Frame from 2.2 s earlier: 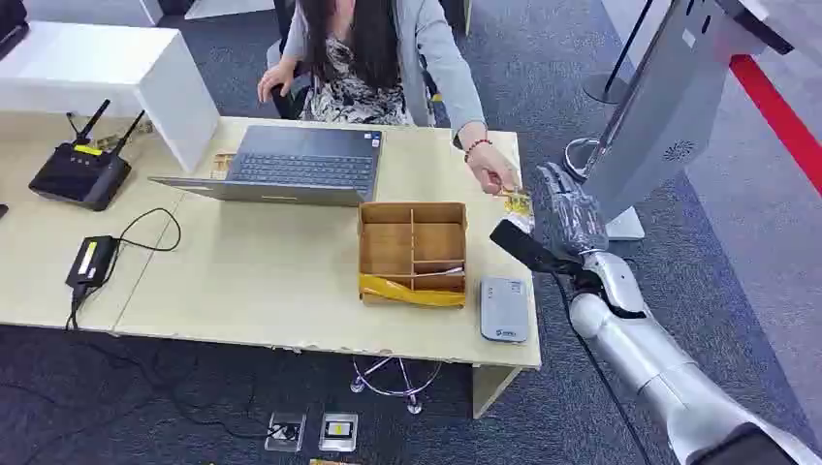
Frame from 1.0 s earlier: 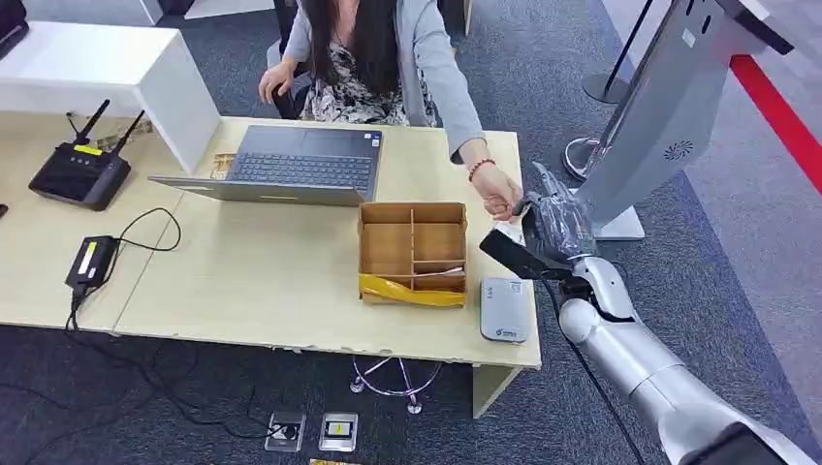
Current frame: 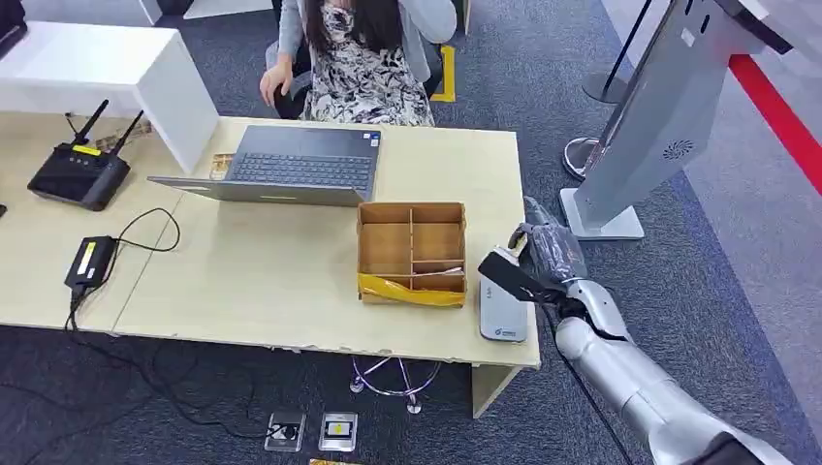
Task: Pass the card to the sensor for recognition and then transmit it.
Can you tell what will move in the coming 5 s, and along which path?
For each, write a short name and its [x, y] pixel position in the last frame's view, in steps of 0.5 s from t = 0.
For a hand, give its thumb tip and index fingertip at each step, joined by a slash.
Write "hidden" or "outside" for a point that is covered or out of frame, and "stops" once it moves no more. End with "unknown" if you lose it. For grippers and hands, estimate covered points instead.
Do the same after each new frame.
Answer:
yellow and white card: [514, 250] [516, 264] [519, 280] [520, 288] [520, 288] [503, 261] [474, 225] [452, 220] [441, 210] [447, 194] [453, 177]
robot hand: [511, 244]/[519, 232] [513, 257]/[521, 245] [517, 272]/[524, 260] [518, 280]/[525, 268] [517, 280]/[525, 268] [499, 253]/[506, 240] [471, 217]/[479, 203] [449, 212]/[456, 197] [435, 211]/[442, 190] [432, 219]/[440, 182] [428, 228]/[437, 175]
human hand on the left: [284, 94]/[272, 107] [304, 100]/[292, 113] [338, 108]/[328, 121] [340, 111]/[334, 122] [325, 109]/[321, 121] [307, 106]/[304, 118] [302, 108]/[296, 117] [308, 113]/[300, 119] stops
human hand on the right: outside [409, 18]/[418, 27] [426, 49]/[434, 54] outside [430, 51]/[440, 60] [431, 59]/[439, 69] [431, 74]/[437, 84] [427, 126]/[431, 140] [422, 155]/[425, 172] [415, 151]/[419, 168] [408, 146]/[413, 164]

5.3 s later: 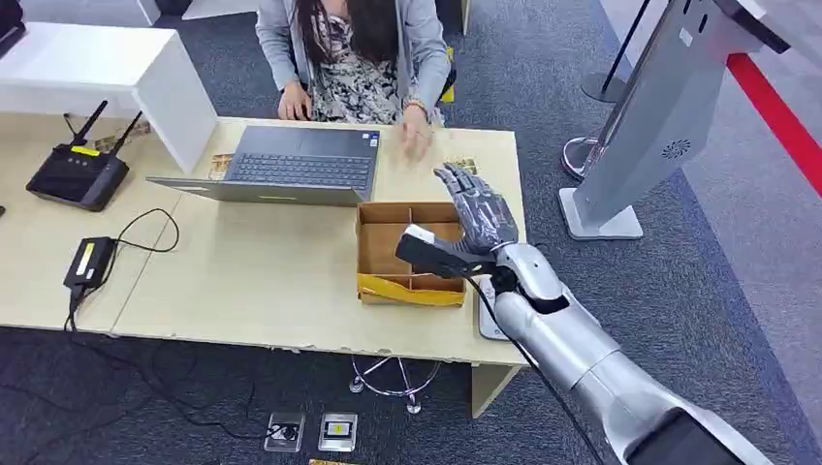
tan printed card: [224, 166] hidden hidden hidden [225, 121] [224, 64] [143, 44] stops
gray laptop: [290, 168] [273, 169] [266, 170] stops
robot hand: [426, 232]/[435, 171] [422, 266]/[438, 194] [417, 295]/[428, 221] [409, 313]/[414, 242] [401, 321]/[402, 252] [398, 312]/[397, 246] [396, 307]/[394, 239] [398, 305]/[396, 240] [406, 296]/[406, 234] [413, 290]/[415, 229] [420, 285]/[423, 226]
human hand on the left: [310, 114]/[304, 121] [307, 112]/[304, 120] [266, 116]/[249, 134] [240, 116]/[218, 136] [243, 101]/[228, 113] [235, 49]/[222, 58] [190, 41]/[173, 51] [286, 97]/[275, 107] [310, 114]/[295, 129] [318, 121]/[300, 138] [315, 121]/[294, 140]
human hand on the right: [403, 144]/[410, 162] [351, 150]/[365, 173] [340, 137]/[355, 170] [345, 127]/[360, 166] [343, 126]/[360, 167] [344, 125]/[360, 167] [344, 125]/[359, 166] [344, 126]/[358, 165] [343, 124]/[357, 163] [345, 128]/[358, 162] [349, 136]/[358, 162]

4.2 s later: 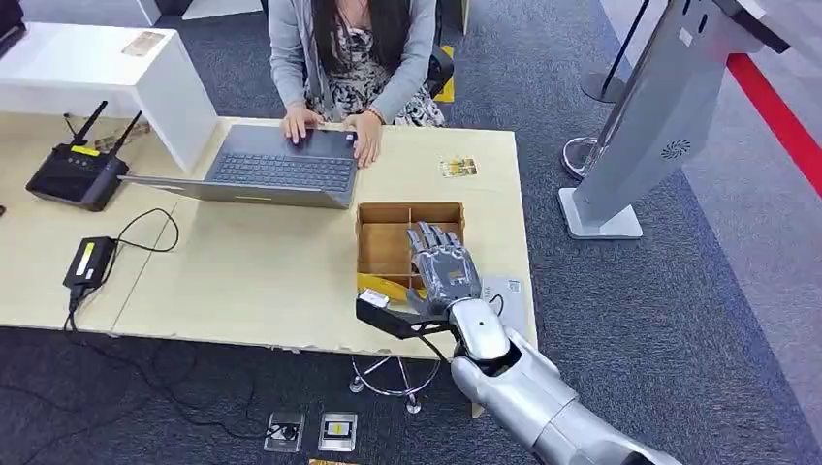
gold patterned card: hidden hidden hidden [438, 271] [425, 269] [404, 250] [389, 217] [383, 196] [396, 184] [412, 166] [411, 167]
divided cardboard box: [411, 253] [411, 253] [411, 253] [411, 253] [406, 258] [395, 258] stops
robot hand: [408, 293]/[410, 231] [416, 288]/[418, 228] [421, 284]/[423, 231] [423, 281]/[424, 242] [420, 277]/[419, 253] [400, 256]/[399, 234] [385, 222]/[384, 199] [378, 201]/[378, 178] [374, 210]/[378, 173] [373, 206]/[390, 154] [479, 177]/[503, 146]
human hand on the right: [343, 123]/[357, 162] [347, 131]/[358, 162] [350, 137]/[358, 162] [352, 138]/[358, 162] [352, 140]/[358, 162] [352, 140]/[357, 162] [367, 133]/[375, 149] [380, 145]/[391, 157] [392, 163]/[399, 174] [407, 147]/[414, 159] [411, 150]/[420, 158]

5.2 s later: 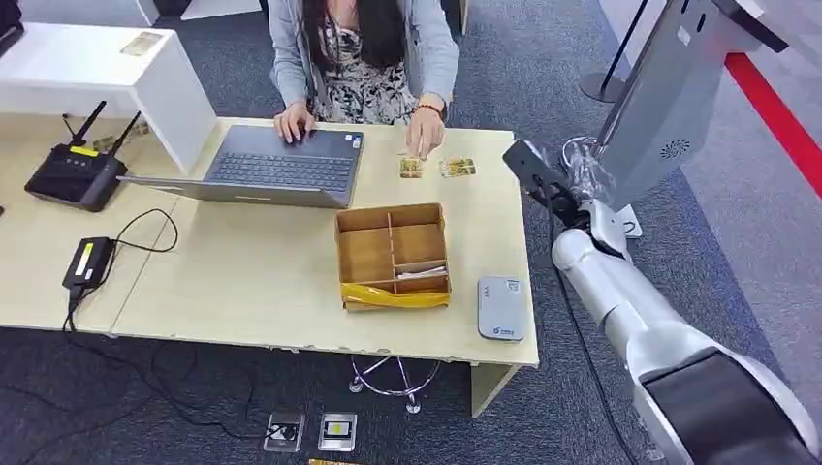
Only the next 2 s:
divided cardboard box: [393, 258] [402, 256] [411, 253] stops
robot hand: [546, 167]/[568, 146] [607, 291]/[629, 277] [668, 415]/[690, 407] outside outside
human hand on the right: [411, 154]/[421, 159] [421, 182]/[429, 188] [430, 209]/[437, 217] [403, 157]/[425, 172] [407, 159]/[425, 171]

